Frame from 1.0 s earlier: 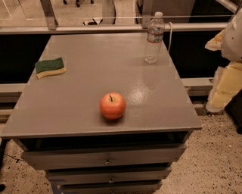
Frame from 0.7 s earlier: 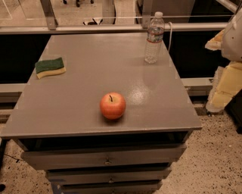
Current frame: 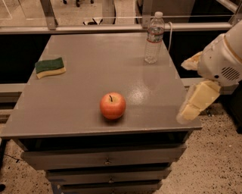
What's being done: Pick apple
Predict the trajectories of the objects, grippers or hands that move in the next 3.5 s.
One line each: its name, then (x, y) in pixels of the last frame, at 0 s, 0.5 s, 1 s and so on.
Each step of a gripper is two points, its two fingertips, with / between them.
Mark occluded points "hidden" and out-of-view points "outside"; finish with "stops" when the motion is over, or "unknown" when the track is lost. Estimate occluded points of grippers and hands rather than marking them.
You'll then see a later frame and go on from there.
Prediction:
red apple: (113, 106) (113, 106) (113, 106) (113, 105) (113, 105) (113, 104) (117, 94) (121, 85)
robot gripper: (181, 65)/(180, 121) (151, 72)/(148, 127) (131, 76)/(127, 131) (121, 80)/(116, 131) (117, 84)/(112, 124) (114, 88)/(109, 117) (116, 80)/(111, 105) (120, 71)/(115, 95)

